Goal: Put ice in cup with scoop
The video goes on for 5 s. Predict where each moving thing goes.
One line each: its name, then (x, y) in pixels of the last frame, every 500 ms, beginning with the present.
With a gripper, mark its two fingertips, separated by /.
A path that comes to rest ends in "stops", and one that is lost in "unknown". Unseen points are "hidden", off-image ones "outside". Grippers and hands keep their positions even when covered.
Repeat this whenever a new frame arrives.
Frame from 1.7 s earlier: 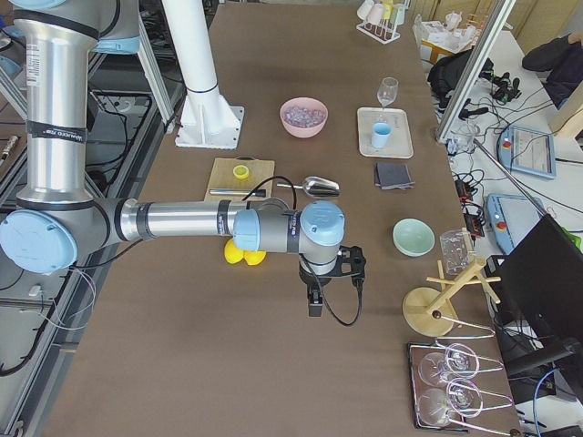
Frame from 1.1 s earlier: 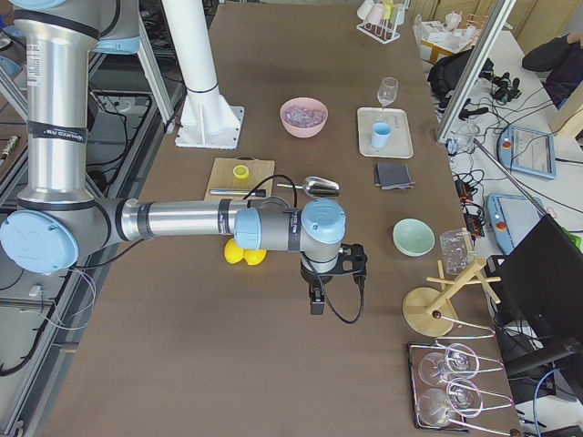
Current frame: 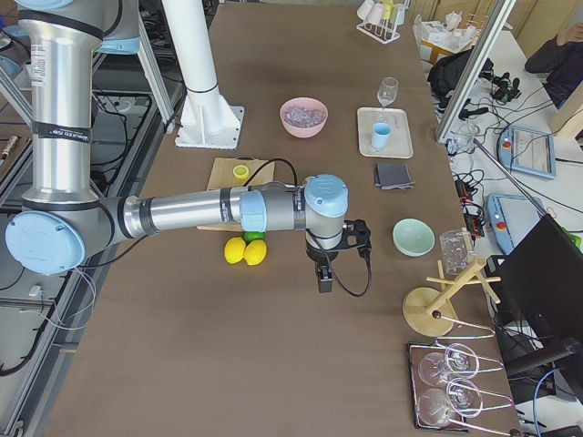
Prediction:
robot's left gripper: outside outside (339, 5)/(326, 12) (345, 17)/(331, 24) (343, 35)/(326, 40) (336, 50)/(318, 53) (331, 59)/(313, 61) (322, 72)/(304, 73) (314, 82)/(297, 81) (311, 89)/(294, 87) (311, 95)/(293, 93)
robot's right gripper: (318, 258)/(323, 288) (318, 215)/(323, 241) (310, 172)/(313, 193) (295, 161)/(297, 180) (293, 171)/(292, 188) (289, 176)/(287, 193) (286, 178)/(283, 196) (284, 178)/(282, 195) (283, 182)/(282, 194) (283, 183)/(281, 194) (282, 187)/(282, 191)

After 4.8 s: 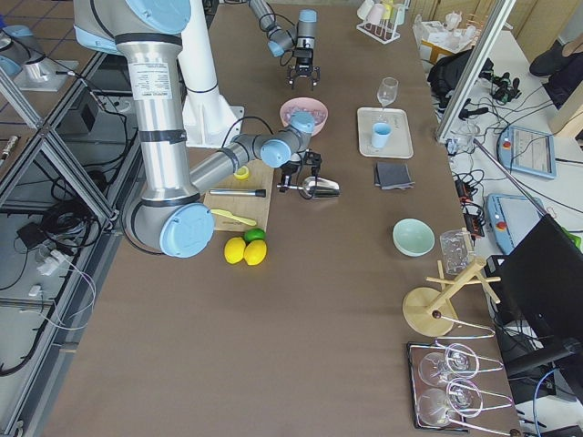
metal scoop: (315, 187) (322, 179) (329, 172) (333, 167) (328, 161) (316, 141) (304, 121) (295, 112) (287, 110) stops
robot's left gripper: (311, 93)/(294, 91) (312, 97)/(293, 96) (310, 99)/(292, 99) (309, 100)/(291, 100) (306, 104)/(288, 103) (305, 105)/(286, 105) (308, 104)/(289, 105) stops
robot's right gripper: (282, 186)/(281, 192) (282, 185)/(281, 189) (289, 176)/(289, 180) (304, 179)/(306, 183) (298, 180)/(301, 184) (292, 163)/(296, 167) (283, 131)/(287, 134) (266, 110)/(270, 112) (262, 111)/(266, 113) (266, 103)/(271, 104) (271, 97)/(276, 99)

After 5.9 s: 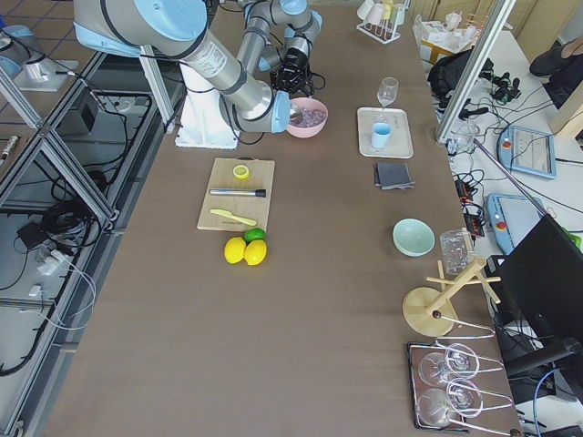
metal scoop: (292, 111) (292, 112) (292, 112) (293, 114) (296, 115) (298, 117) (301, 117) (303, 119) stops
robot's right gripper: (274, 102)/(279, 103) (275, 104)/(280, 106) (277, 108)/(282, 109) (279, 112)/(284, 113) (282, 118)/(287, 119) (281, 125)/(285, 127) (281, 130)/(286, 131) (281, 133)/(285, 134) (281, 138)/(286, 140) stops

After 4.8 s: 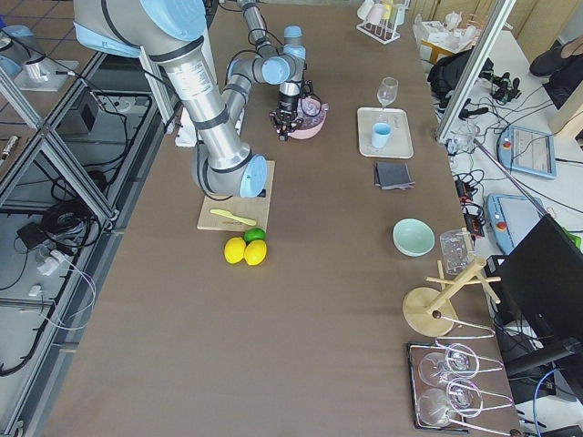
metal scoop: (305, 120) (304, 120) (304, 120) (304, 118) (306, 110) (311, 105) (319, 106) (325, 112) (329, 116) (332, 118) (336, 119)
robot's left gripper: (307, 107)/(288, 108) (307, 107)/(288, 108) (307, 106)/(288, 107) (307, 106)/(288, 107) (307, 105)/(288, 106) (306, 103)/(288, 104) (306, 103)/(288, 104) (308, 97)/(290, 98) (314, 84)/(297, 86) (313, 66)/(296, 67) (319, 50)/(305, 51)
robot's right gripper: (280, 139)/(285, 141) (278, 142)/(283, 144) (278, 141)/(282, 143) (278, 139)/(283, 140) (281, 135)/(285, 137) (289, 128)/(294, 130) (294, 129)/(298, 132) (294, 130)/(296, 134) (290, 130)/(291, 134) (291, 132)/(292, 136) (301, 123)/(302, 126)

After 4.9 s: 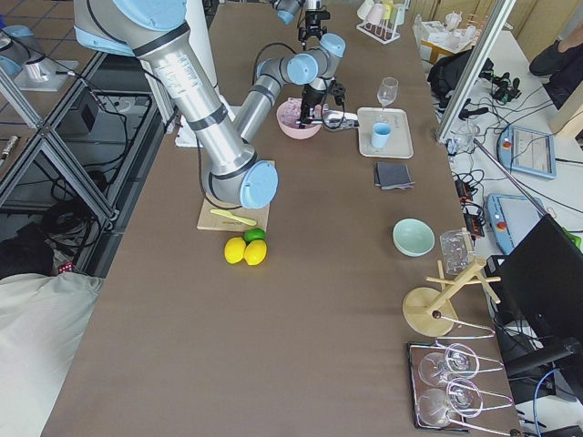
metal scoop: (334, 120) (352, 110) (357, 108) (361, 107) (363, 106) (363, 104) (363, 104) (361, 104) (361, 104) (357, 107) (348, 118)
robot's left gripper: (319, 52)/(305, 53) (319, 38)/(308, 39) (322, 21)/(311, 23) (323, 7)/(310, 10) (322, 2)/(309, 6) (321, 0)/(308, 4) outside/(308, 3) outside/(308, 3) outside/(310, 1) outside/(315, 4) outside/(316, 5)
robot's right gripper: (300, 124)/(301, 128) (316, 110)/(316, 114) (329, 100)/(328, 104) (332, 97)/(331, 101) (331, 94)/(330, 97) (331, 89)/(330, 93) (331, 87)/(329, 91) (330, 86)/(328, 90) (330, 86)/(328, 90) (328, 87)/(327, 91) (315, 106)/(314, 110)

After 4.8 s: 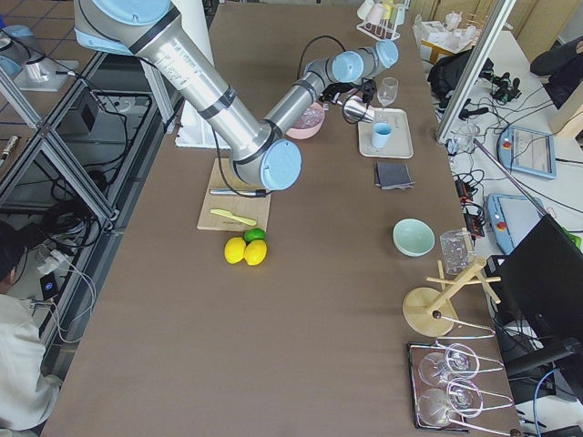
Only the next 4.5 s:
metal scoop: (353, 109) (338, 132) (324, 160) (315, 181) (315, 185) (315, 188) (315, 188) (315, 188) (315, 188) hidden
robot's right gripper: (321, 95)/(320, 99) (303, 128)/(302, 132) (290, 158)/(290, 162) (276, 185)/(276, 189) (279, 189)/(279, 193) (281, 186)/(281, 191) (287, 170)/(287, 185) (302, 155)/(303, 174) (316, 177)/(319, 199) (312, 231)/(318, 257)

